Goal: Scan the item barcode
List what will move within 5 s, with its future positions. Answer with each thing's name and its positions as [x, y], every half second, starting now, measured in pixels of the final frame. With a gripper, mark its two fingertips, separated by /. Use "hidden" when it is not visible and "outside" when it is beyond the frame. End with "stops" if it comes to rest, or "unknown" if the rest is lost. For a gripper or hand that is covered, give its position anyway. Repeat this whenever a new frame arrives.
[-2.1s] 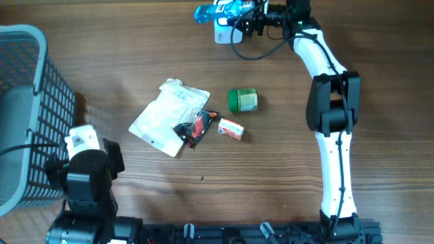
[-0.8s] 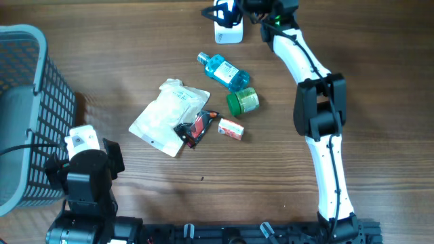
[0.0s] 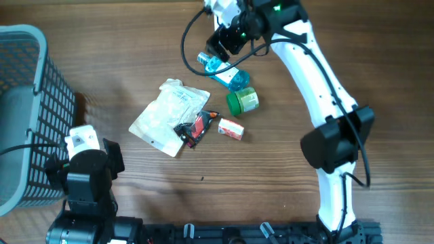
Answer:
blue mouthwash bottle: [225, 73] [225, 73] [225, 73] [248, 57] [272, 41] [307, 32] [393, 52] [428, 69] [423, 76] stops
robot's right gripper: [207, 50]/[226, 24] [204, 70]/[217, 47] [209, 77]/[223, 55] [210, 72]/[223, 58] [217, 37]/[235, 19] [302, 26]/[326, 16] [407, 36]/outside outside [427, 59]/outside outside [224, 63]/[254, 47]

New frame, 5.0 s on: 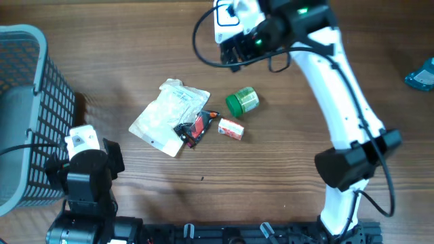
green-lidded jar: [242, 102] [243, 102] [242, 101] [241, 102] [234, 104] [233, 105] [232, 104] [232, 104] [233, 105] [226, 100] [222, 83]
robot's right gripper: [224, 63]/[254, 47] [233, 107]/[259, 93] [232, 103]/[259, 91] [230, 106]/[258, 94] [222, 107]/[248, 93] [224, 106]/[251, 92] [215, 88]/[244, 102] [223, 89]/[243, 113] [226, 99]/[241, 113] [211, 95]/[226, 110] [209, 75]/[217, 97]

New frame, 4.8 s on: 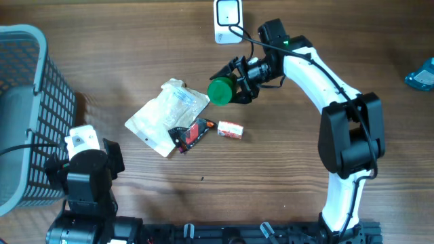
green-lidded jar: [224, 89] [219, 74] [220, 87] [236, 91] [241, 93] [243, 95] [244, 94] stops
robot's right gripper: [211, 79]/[222, 100] [210, 68]/[212, 83] [208, 78]/[217, 84] [227, 90]/[247, 88] [233, 93]/[257, 91] [228, 100]/[257, 97] [233, 96]/[263, 93] [237, 73]/[267, 91] [235, 84]/[257, 109] [235, 91]/[240, 121] [244, 97]/[245, 124]

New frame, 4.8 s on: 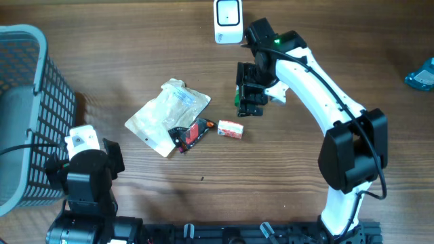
green-lidded jar: [246, 94] [246, 94] [245, 94] [245, 94] [246, 94] [237, 92] [231, 80] [226, 65] [223, 44] [224, 27] hidden
robot's right gripper: [239, 86]/[240, 116] [239, 85]/[243, 115] [240, 73]/[245, 104] [245, 75]/[249, 104] [246, 78]/[253, 103] [239, 76]/[249, 100] [221, 69]/[232, 95] [217, 63]/[229, 89] [224, 33]/[241, 48] [221, 15]/[247, 19] outside

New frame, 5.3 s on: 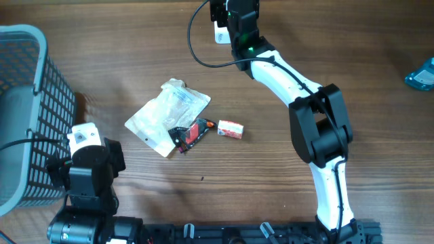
robot's right gripper: outside [213, 2]/outside [213, 5]/outside [209, 9]/[235, 0] [254, 21]/[282, 14] [335, 55]/[363, 62] [400, 82]/[423, 99] [413, 72]/outside [330, 52]/[359, 76] [228, 114]/[263, 122] [212, 118]/[245, 124]

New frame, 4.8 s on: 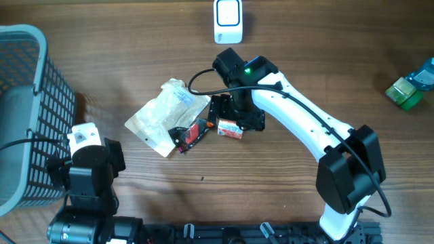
small red and white pack: [231, 129] [231, 129] [231, 130] [232, 130] [231, 133] [227, 126] [224, 96] [214, 56] [216, 34] [215, 42] [235, 74]
robot's right gripper: [215, 122]/[248, 128] [214, 121]/[246, 127] [216, 125]/[247, 130] [217, 123]/[246, 128] [221, 129]/[245, 133] [218, 137]/[240, 145] [220, 85]/[224, 104] [216, 60]/[212, 56] [219, 45]/[213, 33] [217, 44]/[213, 47] [226, 84]/[240, 97]

